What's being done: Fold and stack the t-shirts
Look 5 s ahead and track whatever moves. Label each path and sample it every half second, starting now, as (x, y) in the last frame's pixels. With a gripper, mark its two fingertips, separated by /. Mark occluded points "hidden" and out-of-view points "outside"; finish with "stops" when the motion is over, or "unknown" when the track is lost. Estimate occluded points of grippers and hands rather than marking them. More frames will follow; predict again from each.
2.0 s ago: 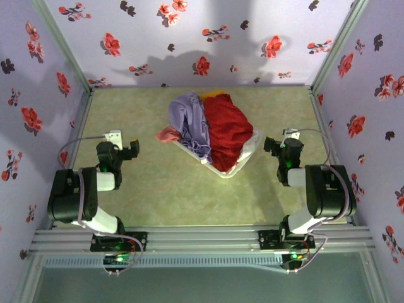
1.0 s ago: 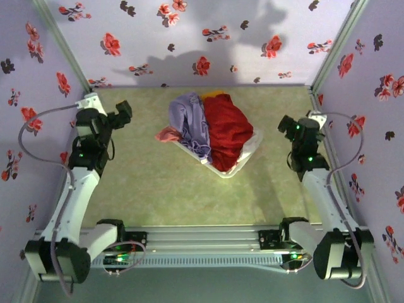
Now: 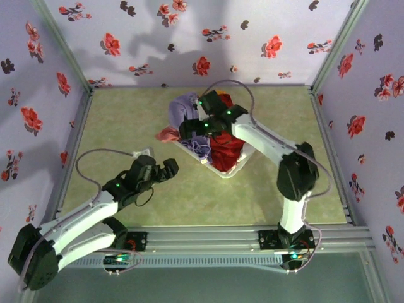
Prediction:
red t-shirt: (227, 131) (256, 124) (281, 118) (287, 116) (293, 114) (293, 114) (293, 114) (293, 113) (292, 108) (288, 93) (269, 85)
white plastic basket: (217, 136) (247, 129) (272, 123) (279, 121) (286, 118) stops
lavender t-shirt: (191, 124) (223, 117) (251, 110) (261, 104) (271, 98) stops
pink garment: (169, 134) (200, 119) (228, 105) (238, 97) (249, 90) (249, 90) (249, 90) (249, 90) (249, 90) (249, 90) hidden
yellow garment: (212, 96) (247, 90) (278, 85) (292, 86) (307, 86) hidden (307, 86) hidden hidden hidden (307, 86)
white t-shirt with dark print: (236, 137) (264, 130) (288, 125) (293, 122) (297, 120) stops
robot's left gripper: (156, 171)/(174, 163) (159, 166)/(179, 159) (168, 166)/(188, 160) (186, 168)/(206, 164) (191, 161)/(211, 157) (191, 161)/(212, 156) (215, 151)/(235, 148) (219, 149)/(239, 146) (220, 148)/(239, 145) (222, 131)/(242, 129) (183, 150)/(204, 147)
robot's right gripper: (184, 134)/(204, 132) (197, 130)/(217, 129) (251, 111)/(270, 117) (265, 99)/(281, 109) (264, 87)/(282, 97) (287, 73)/(307, 81) (292, 99)/(308, 103) (299, 105)/(299, 105) (305, 76)/(306, 76) (305, 55)/(305, 55) (301, 20)/(301, 20)

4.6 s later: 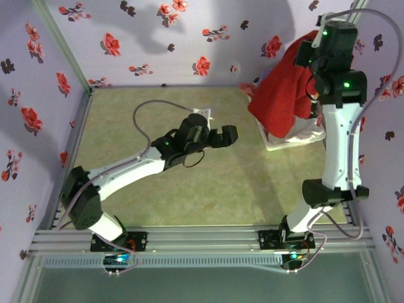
red t-shirt: (287, 90) (257, 95) (206, 138) (193, 154) (193, 154) (192, 155) (190, 155) (189, 156) (188, 156) stops
robot's left gripper: (216, 133)/(236, 131) (173, 154)/(193, 150) (137, 175)/(160, 169) (154, 180)/(177, 178) (176, 188)/(195, 191) (185, 193)/(192, 195) (179, 192)/(180, 192) (170, 190)/(171, 190) (166, 192)/(167, 192) (163, 191)/(164, 191) (160, 192)/(160, 191)
robot's right gripper: (309, 45)/(309, 45) (290, 22)/(291, 22) (210, 94)/(210, 94) (228, 131)/(243, 133) (231, 149)/(246, 152) (233, 153)/(248, 156) (222, 163)/(234, 166) (219, 168)/(227, 170) (214, 164)/(223, 166) (213, 161)/(218, 162) (215, 165)/(220, 167)

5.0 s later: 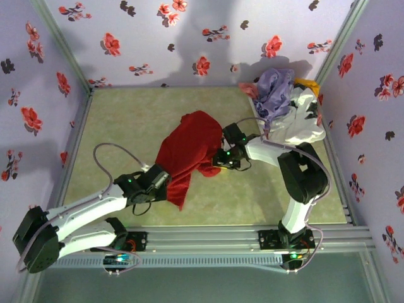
red t-shirt: (186, 157) (185, 158) (189, 154) (188, 121) (182, 122) (183, 130) (170, 125) (133, 106) (118, 113) (160, 144) (186, 157)
robot's left gripper: (160, 192)/(160, 191) (158, 193)/(158, 193) (142, 178)/(142, 178) (117, 99)/(118, 99) (107, 97)/(108, 96) (108, 103)/(109, 102) (105, 87)/(106, 87) (75, 53)/(76, 52) (20, 37)/(20, 36) (134, 32)/(135, 32) (212, 109)/(221, 100)
robot's right gripper: (215, 165)/(220, 166) (215, 168)/(218, 168) (233, 150)/(233, 150) (251, 91)/(251, 91) (257, 82)/(257, 82) (247, 86)/(247, 86) (217, 83)/(217, 83) (163, 64)/(163, 64) (115, 110)/(115, 110) (203, 94)/(203, 94) (232, 133)/(253, 131)

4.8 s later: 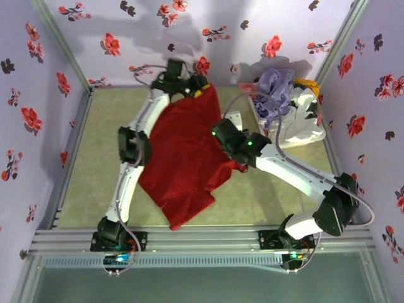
red t-shirt: (185, 155) (188, 158) (188, 158) (188, 158) (188, 158) (185, 158) (180, 158) stops
robot's left gripper: (202, 89)/(207, 84) (187, 98)/(198, 89) (162, 156)/(174, 147) (145, 156)/(156, 146) (143, 156)/(154, 146) (147, 161)/(160, 152) (126, 155)/(140, 146) (135, 151)/(148, 142) (142, 171)/(154, 161) (145, 169)/(158, 158) (144, 169)/(157, 158)
robot's right gripper: (228, 136)/(241, 134) (226, 138)/(248, 137) (209, 163)/(229, 163) (207, 159)/(226, 162) (204, 151)/(223, 154) (210, 145)/(229, 149) (209, 137)/(224, 140) (196, 108)/(203, 107) (194, 112)/(201, 110) (197, 118)/(202, 117) (203, 113)/(203, 113)

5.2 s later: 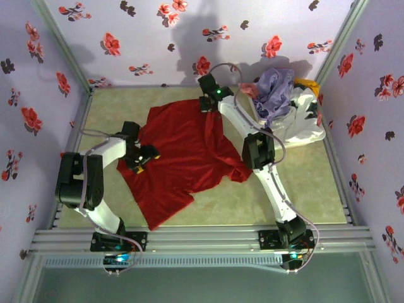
red t-shirt: (177, 157) (175, 153) (167, 155) (167, 155) (167, 155) (169, 155) (173, 155) (174, 155) (174, 155) (176, 155) (178, 155)
robot's left gripper: (143, 168)/(156, 158) (134, 166)/(146, 155) (122, 164)/(134, 153) (125, 162)/(138, 151) (138, 169)/(152, 159) (139, 172)/(154, 162) stops
robot's right gripper: (209, 106)/(210, 106) (239, 108)/(240, 108) (228, 112)/(239, 112) (223, 155)/(235, 154) (214, 168)/(227, 163) (220, 162)/(222, 162) (244, 164)/(245, 164) (243, 163)/(254, 164) (206, 151)/(217, 151) (225, 150)/(237, 152) (239, 148)/(251, 149)

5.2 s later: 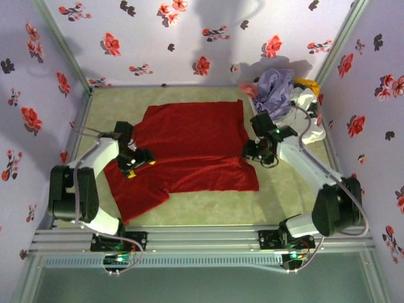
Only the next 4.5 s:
red t-shirt: (178, 155) (178, 155) (178, 155) (178, 155) (178, 156) (178, 157) (179, 158) (179, 157) (179, 150) (179, 146)
robot's left gripper: (136, 173)/(152, 163) (124, 185)/(140, 173) (116, 193)/(132, 181) (112, 199)/(124, 189) (115, 201)/(120, 195) (116, 196)/(116, 195) (109, 195)/(109, 194) (110, 193)/(110, 193) (110, 171)/(110, 170) (112, 161)/(113, 161)
robot's right gripper: (246, 156)/(259, 159) (254, 187)/(263, 191) (254, 188)/(257, 190) (256, 188)/(256, 188) (254, 189)/(255, 189) (256, 188)/(256, 188) (259, 192)/(259, 192) (259, 189)/(259, 189) (257, 170)/(258, 170) (254, 158)/(255, 158)

